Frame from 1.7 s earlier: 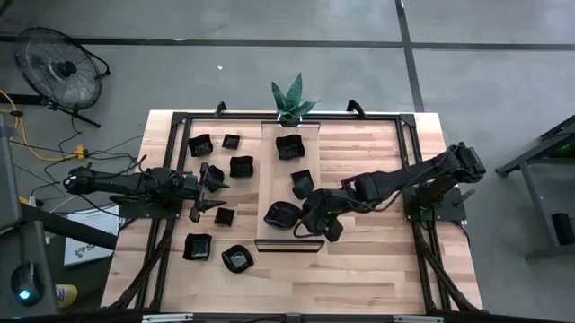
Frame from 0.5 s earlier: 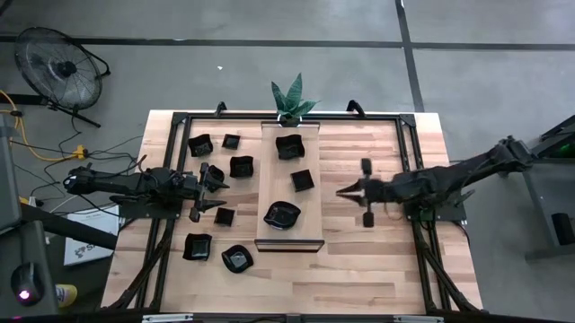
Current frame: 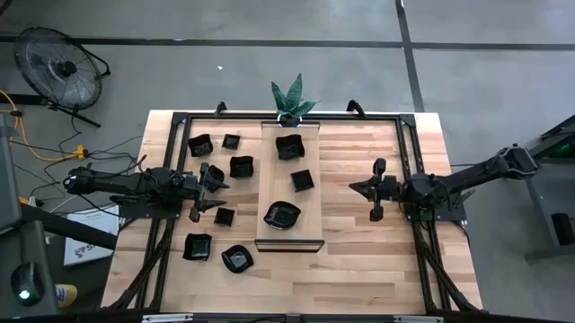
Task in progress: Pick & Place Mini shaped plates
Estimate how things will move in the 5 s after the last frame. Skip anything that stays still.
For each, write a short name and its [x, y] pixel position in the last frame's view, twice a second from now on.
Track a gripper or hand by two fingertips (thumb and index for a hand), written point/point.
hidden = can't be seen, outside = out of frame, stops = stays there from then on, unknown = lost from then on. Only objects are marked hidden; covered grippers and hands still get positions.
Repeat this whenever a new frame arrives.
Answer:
robot's left gripper: [229, 188]/[227, 202] [229, 188]/[227, 202] [229, 188]/[227, 202] [229, 188]/[227, 202] [229, 188]/[227, 202] [229, 188]/[227, 202] [229, 188]/[227, 202] [229, 188]/[227, 202] [229, 190]/[226, 204] [225, 171]/[227, 185] [222, 149]/[229, 161]
robot's right gripper: [349, 186]/[349, 186] [353, 184]/[353, 184] [359, 192]/[359, 192] [360, 190]/[359, 189] stops

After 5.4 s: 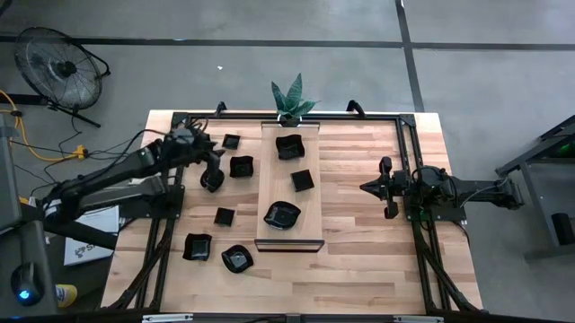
human hand: outside outside outside [195, 321]/[180, 318] [202, 321]/[188, 317] [208, 321]/[193, 313] stops
robot's left gripper: [215, 142]/[224, 149] [209, 145]/[220, 147] [204, 144]/[215, 146] [202, 148]/[213, 152] [201, 151]/[210, 159] [204, 150]/[213, 158] [200, 148]/[206, 157] stops

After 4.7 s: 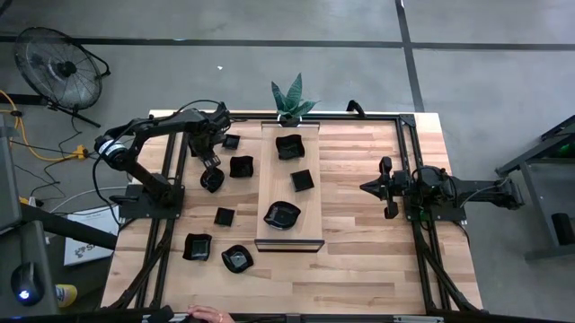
black wavy square mini plate: [200, 145] [200, 145] [200, 145] [200, 145] [200, 145] [200, 145] [201, 143] hidden hidden hidden [238, 135]
robot's left gripper: [201, 150]/[204, 155] [202, 151]/[204, 156] [202, 151]/[204, 156] [202, 151]/[204, 156] [202, 153]/[203, 155] [202, 154]/[202, 154] [203, 151]/[203, 151] [200, 148]/[200, 148] [202, 145]/[202, 145] [211, 142]/[211, 142] [230, 142]/[230, 142]

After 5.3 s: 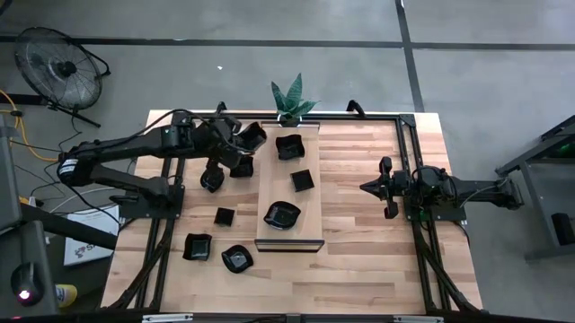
black wavy square mini plate: [252, 137] [269, 137] [284, 136] [288, 139] [289, 141] stops
robot's left gripper: [242, 143]/[242, 143] [259, 141]/[259, 141] [273, 140]/[273, 140] [277, 141]/[277, 141] [278, 143]/[278, 143] [278, 144]/[278, 144] [278, 144]/[278, 144] [279, 143]/[277, 145] [278, 139]/[274, 143] [250, 143]/[247, 148] [219, 156]/[218, 162]

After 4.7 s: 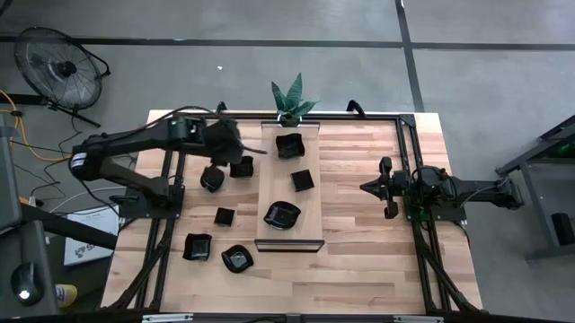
robot's left gripper: [236, 147]/[234, 153] [224, 157]/[223, 163] [228, 151]/[229, 157] [227, 154]/[231, 157] [227, 159]/[231, 161] [226, 162]/[231, 162] [230, 161]/[234, 162] [232, 164]/[236, 165] [232, 165]/[235, 165] [233, 164]/[233, 164] [224, 156]/[224, 156]

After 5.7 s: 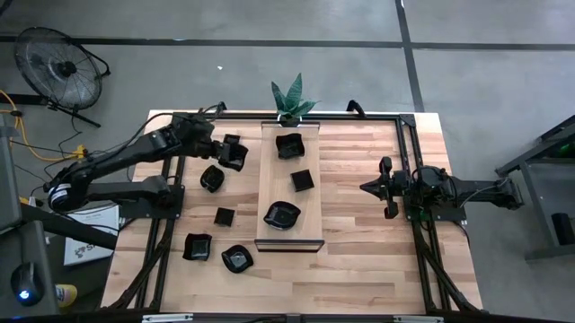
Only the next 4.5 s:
black wavy square mini plate: [234, 157] [248, 142] [263, 127] [277, 127] [288, 136] [289, 144] stops
robot's left gripper: [225, 147]/[225, 147] [234, 130]/[234, 130] [255, 122]/[255, 122] [266, 118]/[266, 118] [274, 132]/[274, 132] [277, 115]/[277, 115] [273, 115]/[273, 115] [287, 124]/[287, 124] [288, 127]/[288, 127] [287, 129]/[287, 129]

